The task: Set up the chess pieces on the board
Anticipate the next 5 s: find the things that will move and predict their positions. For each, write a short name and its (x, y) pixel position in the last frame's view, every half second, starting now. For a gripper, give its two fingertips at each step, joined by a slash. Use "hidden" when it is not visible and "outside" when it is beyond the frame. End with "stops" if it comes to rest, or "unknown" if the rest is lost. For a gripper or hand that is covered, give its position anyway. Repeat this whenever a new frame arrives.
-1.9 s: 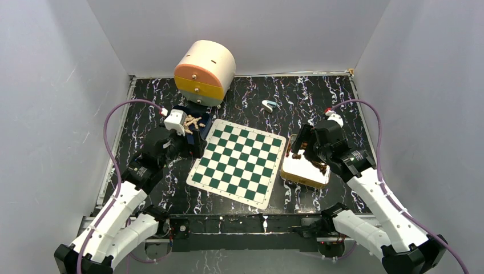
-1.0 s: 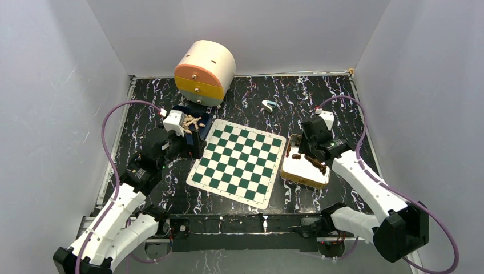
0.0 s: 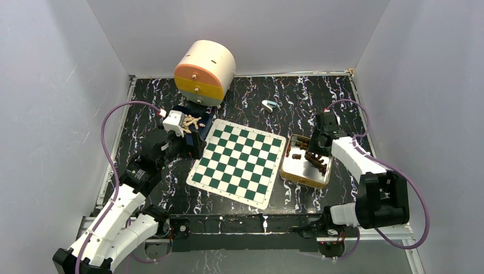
dark brown chess piece: (312, 156) (312, 156) hidden hidden hidden (257, 154) (243, 161) (241, 161) (234, 163) hidden hidden
dark brown chess piece: (315, 158) (315, 158) hidden hidden hidden (262, 157) (246, 163) (246, 162) (248, 165) (255, 171) (257, 173)
robot's left gripper: (184, 137)/(206, 142) (185, 137)/(207, 142) (186, 137)/(207, 142) (184, 137)/(206, 142) (201, 142)/(216, 144) (230, 149)/(236, 148) (239, 156)/(245, 154) (240, 157)/(242, 156) (227, 159)/(230, 159) (198, 162)/(201, 162) (193, 171)/(196, 171)
robot's right gripper: (312, 151)/(318, 153) (313, 153)/(317, 154) (317, 151)/(318, 151) (317, 144)/(318, 144) (293, 145)/(294, 145) (261, 155)/(262, 155) (249, 160)/(250, 160) (248, 159)/(249, 159) (250, 160)/(251, 160) (256, 168)/(257, 168) (259, 169)/(260, 169)

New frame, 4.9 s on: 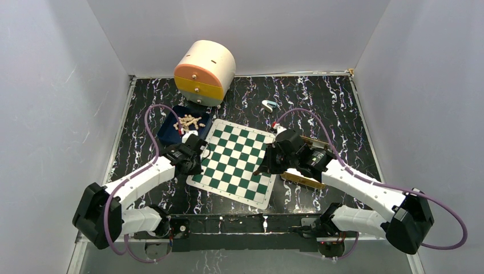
dark brown chess piece: (257, 173) (257, 173) (257, 173) (258, 173) (258, 176) (257, 182) hidden hidden hidden hidden (250, 195)
robot's left gripper: (193, 170)/(196, 170) (194, 172)/(197, 172) (194, 174)/(198, 173) (194, 174)/(198, 173) (193, 175)/(200, 174) (192, 147)/(213, 147) (169, 138)/(193, 139) (159, 138)/(184, 137) (159, 138)/(184, 137) (160, 138)/(186, 138) (172, 140)/(196, 143)
robot's right gripper: (259, 170)/(259, 170) (259, 169)/(260, 169) (259, 169)/(260, 169) (260, 171)/(261, 171) (261, 172)/(261, 172) (258, 180)/(259, 180) (251, 188)/(252, 188) (250, 191)/(251, 191) (248, 193)/(252, 191) (246, 189)/(255, 186) (275, 149)/(283, 149)

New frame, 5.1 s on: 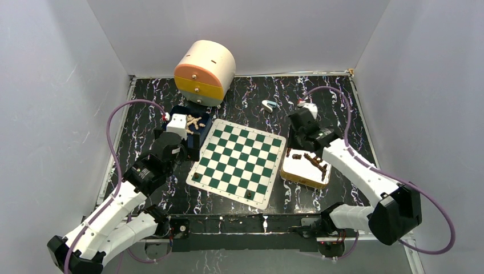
short dark brown chess piece: (296, 157) (296, 157) (296, 157) (296, 157) (296, 157) hidden hidden hidden (241, 157) stops
robot's left gripper: (172, 141)/(197, 144) (170, 141)/(195, 145) (170, 141)/(195, 145) (171, 141)/(196, 145) (171, 141)/(196, 145) (172, 141)/(196, 145) (183, 145)/(203, 148) (214, 149)/(226, 150) (234, 153)/(242, 152) (238, 154)/(241, 153) (238, 156)/(239, 155)
robot's right gripper: (290, 143)/(297, 144) (301, 145)/(306, 146) (298, 152)/(306, 151) (293, 153)/(301, 150) (294, 158)/(301, 154) (296, 156)/(300, 154) (297, 144)/(300, 143) (264, 149)/(266, 147) (242, 158)/(244, 156) stops

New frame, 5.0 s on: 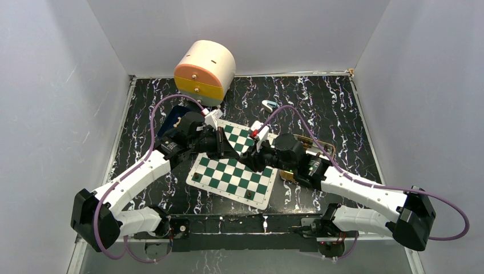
short dark brown chess piece: (240, 159) (224, 163) (205, 169) (204, 176) stops
robot's left gripper: (238, 156)/(239, 156) (220, 158)/(221, 158) (202, 165)/(204, 165) (201, 170)/(203, 170) (202, 173)/(204, 173) (202, 174)/(204, 174) (203, 174)/(205, 174) (202, 176)/(205, 176) (202, 166)/(213, 166) (191, 141)/(213, 145) (184, 143)/(207, 151)
robot's right gripper: (239, 159)/(243, 154) (243, 168)/(256, 152) (251, 171)/(265, 155) (251, 173)/(265, 157) (252, 174)/(266, 159) (252, 174)/(266, 159) (252, 174)/(266, 159) (252, 174)/(266, 159) (256, 166)/(274, 158) (273, 149)/(294, 148) (305, 146)/(312, 147)

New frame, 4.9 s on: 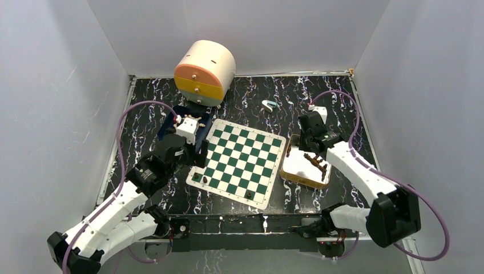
tall dark brown chess piece: (314, 162) (314, 162) (314, 162) (314, 160) (316, 157) (316, 153) (307, 151) (289, 145) (278, 140) (275, 138) (272, 135)
robot's left gripper: (184, 143)/(207, 151) (182, 142)/(205, 150) (182, 142)/(205, 150) (181, 141)/(204, 150) (180, 141)/(204, 148) (192, 145)/(212, 153) (215, 147)/(228, 151) (233, 147)/(237, 141) (245, 142)/(248, 135) (257, 145)/(257, 139) (260, 145)/(259, 139)
robot's right gripper: (304, 145)/(312, 146) (305, 153)/(311, 152) (303, 155)/(309, 153) (304, 156)/(307, 155) (307, 145)/(310, 144) (308, 140)/(311, 140) (300, 135)/(303, 135) (281, 127)/(284, 127) (276, 126)/(277, 126) (273, 123)/(274, 124) (272, 118)/(273, 118)

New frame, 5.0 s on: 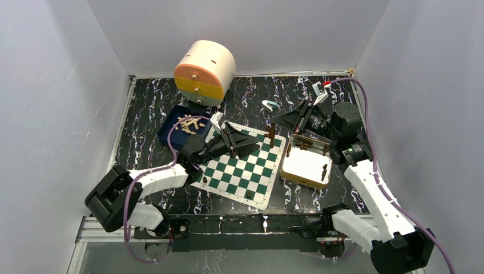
tall dark brown chess piece: (272, 135) (271, 134) (271, 134) (270, 135) (271, 135) (272, 138) (274, 141) (276, 144) stops
robot's left gripper: (260, 145)/(259, 139) (263, 139)/(261, 134) (268, 137)/(265, 132) (267, 135)/(265, 131) (265, 136)/(264, 135) (263, 139)/(263, 138) (243, 144)/(245, 143) (207, 150)/(210, 150) (199, 161)/(202, 160) (198, 167)/(200, 167) (198, 167)/(200, 167)
robot's right gripper: (272, 118)/(273, 118) (271, 118)/(272, 118) (271, 117)/(272, 118) (271, 118)/(272, 119) (271, 119)/(272, 119) (272, 121)/(273, 122) (274, 127)/(276, 127) (276, 131)/(278, 131) stops

